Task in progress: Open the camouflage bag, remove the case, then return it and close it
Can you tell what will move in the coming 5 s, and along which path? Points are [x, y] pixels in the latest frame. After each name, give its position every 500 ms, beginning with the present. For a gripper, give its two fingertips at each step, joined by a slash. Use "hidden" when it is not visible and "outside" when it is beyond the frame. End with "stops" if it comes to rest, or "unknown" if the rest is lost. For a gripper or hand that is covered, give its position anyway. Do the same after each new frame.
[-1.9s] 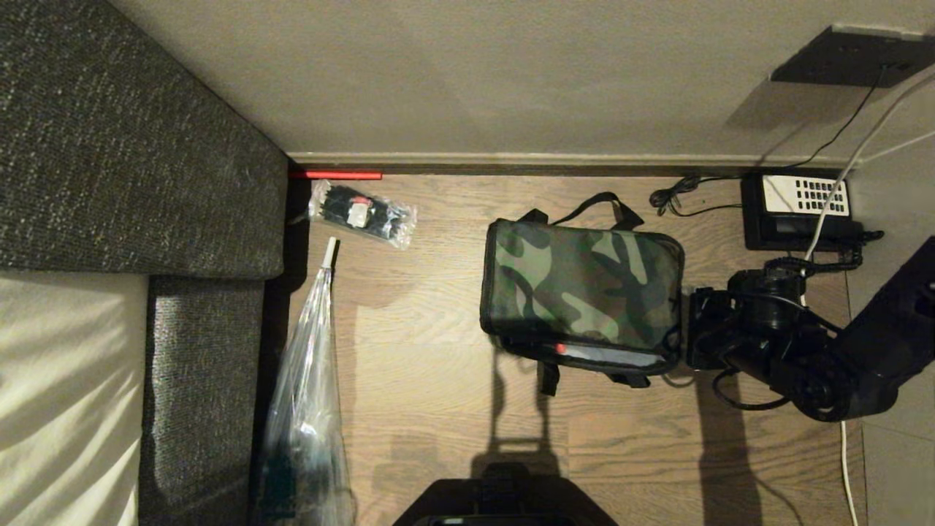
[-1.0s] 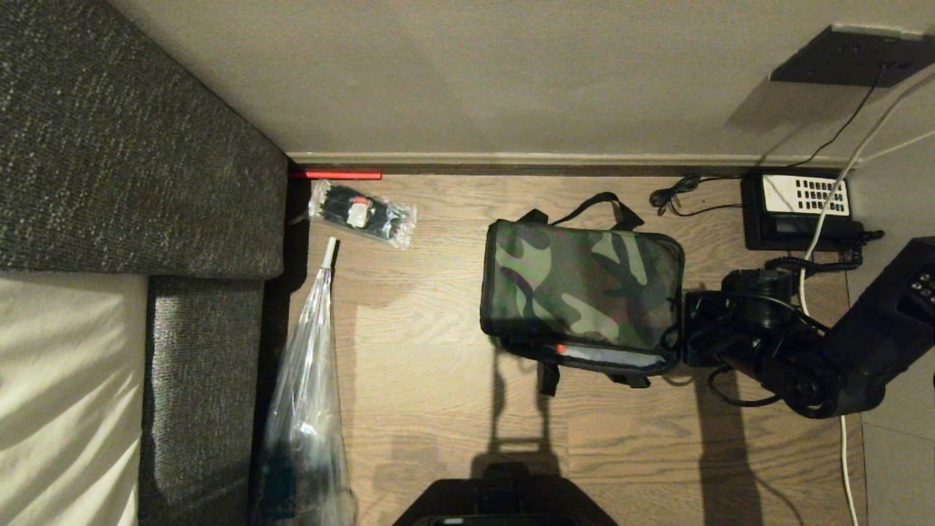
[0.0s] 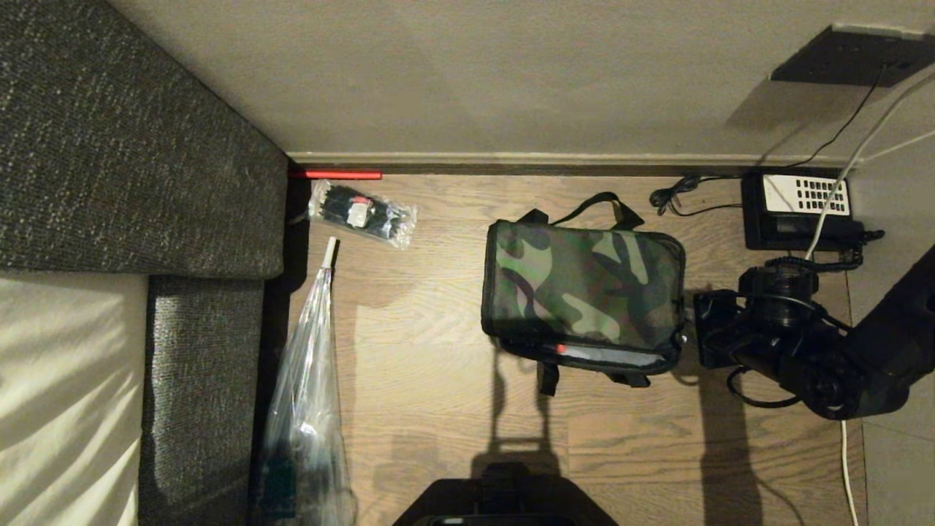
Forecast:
robot's right gripper: [682, 316]/[682, 317] [689, 307]/[689, 309] [672, 310]/[673, 312] [699, 371]/[700, 372] [757, 409]/[758, 409] [712, 378]/[725, 377] [686, 367]/[722, 361] [676, 353]/[721, 345] [680, 368]/[725, 347] [682, 386]/[718, 348] [692, 395]/[720, 354]

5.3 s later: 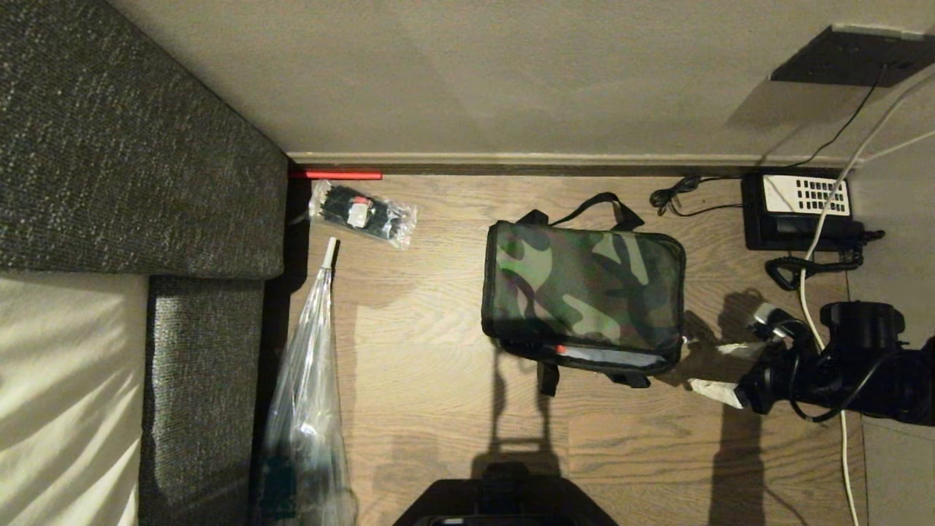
robot's right gripper: [692, 388]/[720, 351] [683, 358]/[716, 326] [665, 359]/[695, 324] [664, 356]/[695, 320] [665, 352]/[696, 317] [672, 349]/[695, 325] [684, 337]/[684, 336] [684, 339]/[685, 338] [680, 341]/[702, 331] [681, 346]/[717, 339] [690, 359]/[730, 358]

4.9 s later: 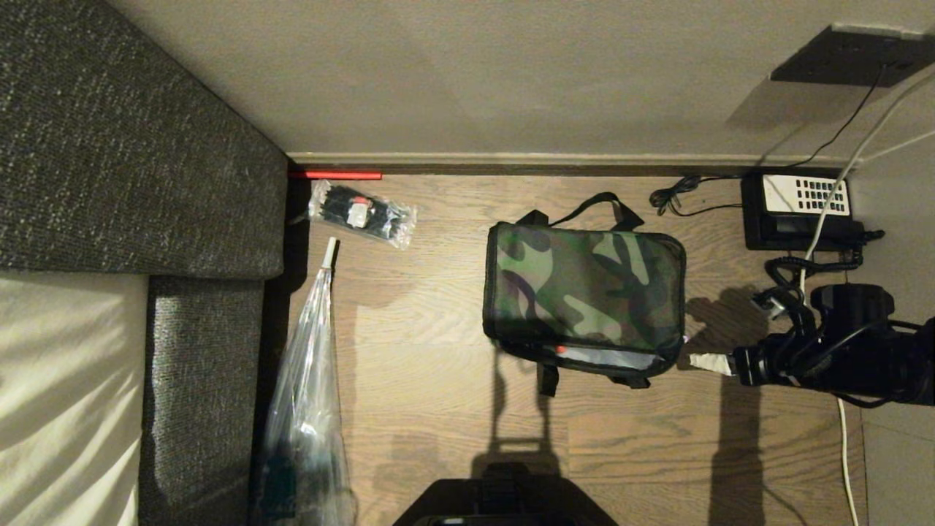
robot's right gripper: [692, 362]/[731, 355] [680, 310]/[716, 339] [681, 281]/[700, 334] [683, 302]/[702, 362] [673, 306]/[694, 367] [670, 312]/[689, 371] [669, 311]/[686, 365] [673, 325]/[674, 333] [673, 328]/[673, 329] [674, 328]/[675, 329] [674, 311]/[679, 345]

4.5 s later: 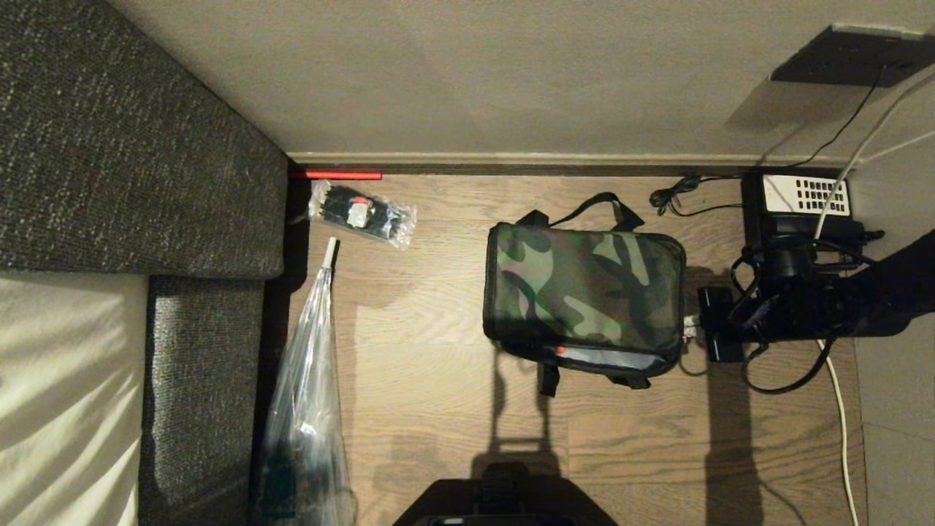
robot's right gripper: [674, 327]/[675, 329] [674, 310]/[679, 346] [673, 296]/[675, 346] [671, 292]/[673, 347] [669, 313]/[670, 330] [671, 313]/[671, 317] [681, 308]/[682, 311] [691, 318]/[692, 322] [704, 317]/[705, 320] [702, 295]/[704, 298] [700, 295]/[701, 298]

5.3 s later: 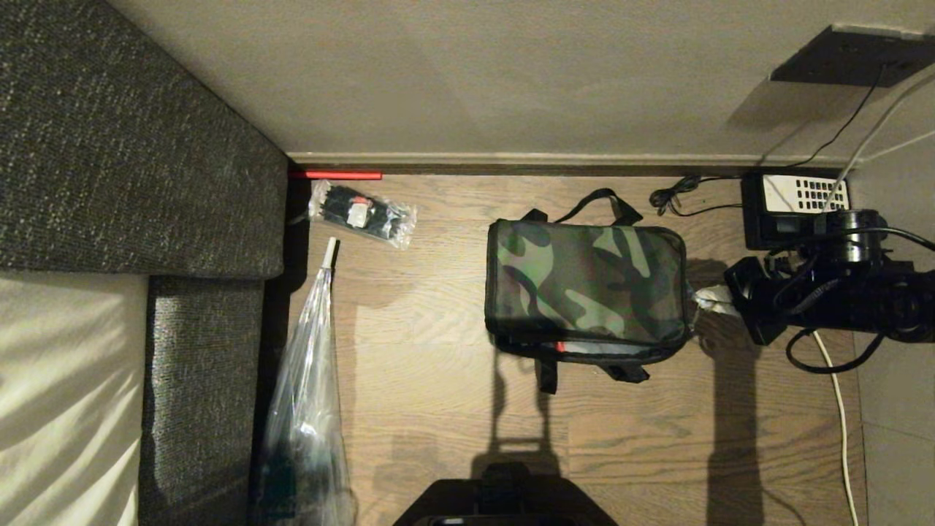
robot's right gripper: [699, 296]/[700, 298] [697, 291]/[699, 294] [693, 284]/[695, 286] [693, 277]/[694, 279] [692, 266]/[693, 268] [692, 255]/[694, 257] [693, 248]/[695, 250] [694, 239]/[696, 240] [695, 226]/[697, 228] [694, 219]/[696, 220] [694, 209]/[696, 210]

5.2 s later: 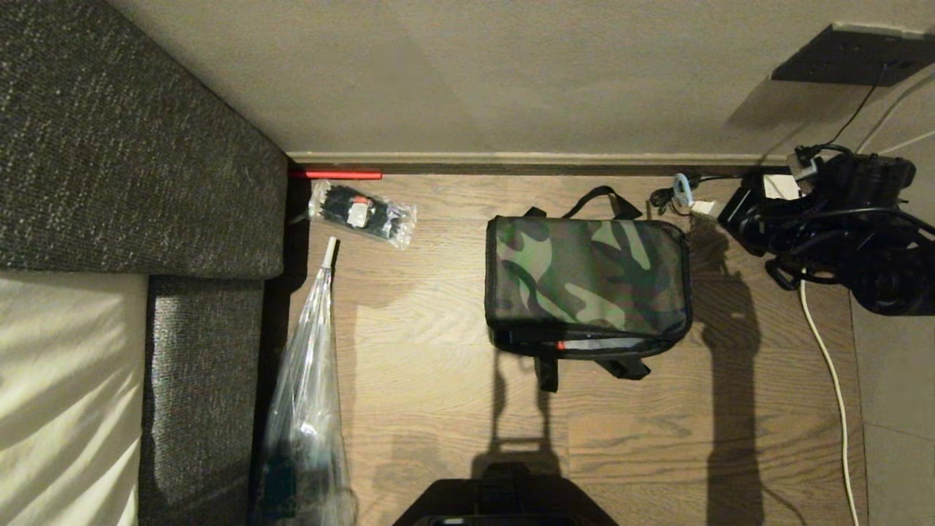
robot's right gripper: [695, 203]/[697, 205] [695, 200]/[697, 201] [691, 201]/[700, 209] [677, 230]/[699, 252] [675, 273]/[698, 303] [666, 281]/[696, 307] [656, 290]/[687, 314] [643, 294]/[673, 322] [631, 287]/[659, 322] [633, 254]/[653, 305] [642, 206]/[651, 266]

